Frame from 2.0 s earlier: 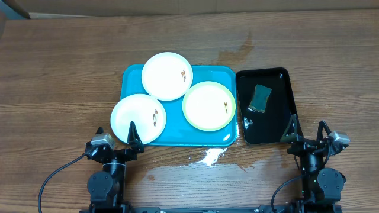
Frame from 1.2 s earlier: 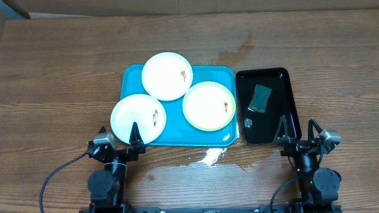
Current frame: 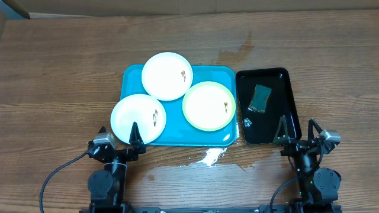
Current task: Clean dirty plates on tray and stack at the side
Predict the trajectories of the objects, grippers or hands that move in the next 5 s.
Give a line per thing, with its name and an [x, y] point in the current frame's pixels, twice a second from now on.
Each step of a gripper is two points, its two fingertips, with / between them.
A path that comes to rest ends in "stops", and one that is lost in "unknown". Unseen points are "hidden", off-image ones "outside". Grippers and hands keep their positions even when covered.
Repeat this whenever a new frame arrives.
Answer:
green and yellow sponge: [260, 98] [260, 98] [260, 98] [260, 98] [260, 98] [260, 98] [260, 98] [260, 98] [260, 98] [261, 101] [263, 106]
robot's left gripper: [105, 128]/[134, 123] [105, 128]/[134, 123] [105, 128]/[134, 123] [105, 128]/[134, 123] [106, 128]/[134, 123] [108, 126]/[137, 123] [107, 118]/[139, 116] [138, 102]/[164, 97] [176, 92]/[194, 92] [176, 98]/[195, 96] [180, 105]/[195, 104]
robot's right gripper: [283, 118]/[311, 121] [284, 118]/[312, 121] [281, 120]/[308, 123] [298, 95]/[333, 101] [278, 72]/[309, 80] [275, 77]/[296, 86] [263, 86]/[282, 93] [260, 91]/[276, 97] [255, 91]/[272, 97] [253, 95]/[270, 101] [259, 103]/[268, 106]

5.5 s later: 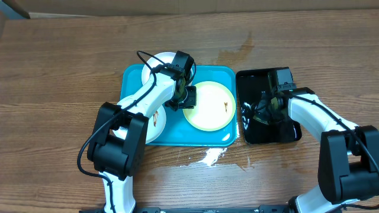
yellow-green plate: [209, 106] [209, 106] [209, 106] [209, 106] [209, 106] [209, 106] [209, 106] [210, 106] [208, 106] [203, 106] [197, 107]
green and yellow sponge: [264, 111] [264, 111] [265, 109] [266, 111] [268, 116] [269, 119] [269, 120] [269, 120] [269, 119] [268, 113] [266, 108]
robot's left gripper: [183, 105]/[192, 105] [184, 105]/[189, 105] [184, 105]/[189, 105] [184, 105]/[189, 105] [184, 105]/[189, 105] [184, 105]/[187, 105] [184, 105]/[189, 105] [183, 106]/[189, 106] [185, 106]/[185, 106] [174, 102]/[174, 102] [170, 102]/[170, 102]
robot's right gripper: [260, 108]/[274, 113] [257, 103]/[273, 109] [258, 98]/[270, 102] [259, 101]/[274, 105] [261, 120]/[279, 125] [263, 127]/[275, 131] [257, 107]/[276, 111] [258, 115]/[274, 119] [258, 117]/[274, 120] [266, 113]/[267, 114] [261, 107]/[262, 107]

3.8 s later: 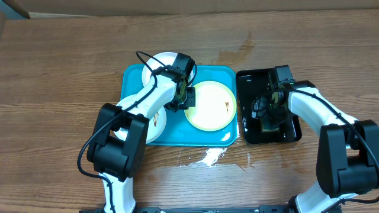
yellow-green plate: [210, 106] [205, 106] [199, 107] [194, 108] [193, 107] [197, 109] [202, 111] stops
green and yellow sponge: [269, 121] [268, 115] [267, 110] [266, 107] [267, 107] [261, 105] [252, 103] [244, 102] [235, 106] [227, 109] [220, 111]
robot's left gripper: [185, 106]/[186, 106] [179, 102]/[179, 102] [170, 102]/[170, 102] [169, 105]/[169, 105] [168, 104]/[168, 104] [170, 107]/[170, 107] [175, 114]/[175, 114] [180, 116]/[180, 116] stops
robot's right gripper: [255, 116]/[276, 120] [266, 119]/[266, 120] [262, 107]/[263, 107] [264, 103]/[265, 103] [267, 106]/[268, 107] [265, 101]/[266, 101] [254, 99]/[254, 99] [235, 104]/[235, 104] [222, 110]/[222, 110] [215, 113]/[227, 110] [214, 123]/[227, 120]

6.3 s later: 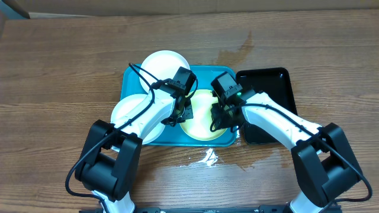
green and yellow sponge: [219, 114] [220, 114] [219, 112] [217, 110] [217, 108] [216, 106] [215, 102] [214, 95] [213, 89] [234, 84] [270, 82]
robot's right gripper: [216, 124]/[226, 121] [222, 123]/[222, 123] [221, 120]/[222, 120] [221, 119]/[222, 119] [221, 116]/[222, 116] [220, 112]/[221, 112] [220, 108]/[221, 108] [220, 105]/[220, 105] [217, 100]/[217, 100] [217, 76]/[217, 76] [268, 85]/[269, 85]

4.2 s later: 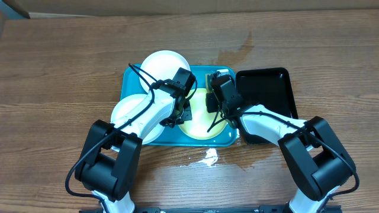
yellow-green plate: [203, 114] [203, 117] [203, 116] [206, 101] [199, 95] [214, 68] [238, 48] [265, 49] [278, 50] [282, 51] [282, 50]
green and yellow sponge: [213, 86] [248, 83] [274, 89] [263, 119] stops
robot's left gripper: [177, 120]/[177, 120] [176, 121]/[177, 121] [176, 119]/[176, 119] [182, 100]/[182, 100] [172, 95]/[172, 95] [185, 69]/[185, 69] [206, 50]/[207, 50] [233, 45]/[234, 45] [247, 44]/[247, 44] [259, 39]/[259, 39] [258, 38]/[258, 38]
robot's right gripper: [214, 93]/[214, 93] [232, 70]/[233, 70] [277, 96]/[280, 98] [267, 106]/[279, 111] [265, 104]/[285, 112] [269, 107]/[289, 118] [265, 113]/[289, 125] [265, 113]/[289, 126] [265, 113]/[289, 126] [267, 109]/[292, 121] [276, 102]/[303, 113]

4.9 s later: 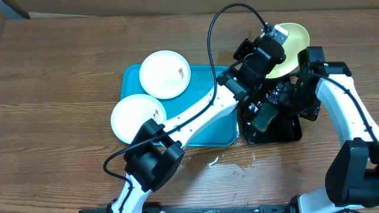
yellow-green plate: [282, 51] [282, 49] [282, 47] [281, 43] [278, 38] [274, 41] [269, 45] [264, 50] [261, 56] [239, 59] [210, 51]
robot's left gripper: [258, 38]/[258, 38] [256, 33]/[257, 33] [256, 33]/[256, 34] [256, 33]/[256, 33] [254, 28]/[255, 28] [260, 26]/[260, 26] [254, 35]/[254, 35] [252, 41]/[252, 41] [245, 46]/[245, 46] [208, 35]/[208, 35] [141, 48]/[141, 48]
robot's right gripper: [273, 103]/[300, 114] [277, 103]/[304, 114] [274, 112]/[299, 123] [270, 115]/[295, 127] [269, 107]/[295, 119] [270, 107]/[296, 119] [270, 107]/[296, 119] [269, 104]/[296, 116] [271, 92]/[297, 105] [269, 90]/[294, 103] [269, 90]/[294, 103]

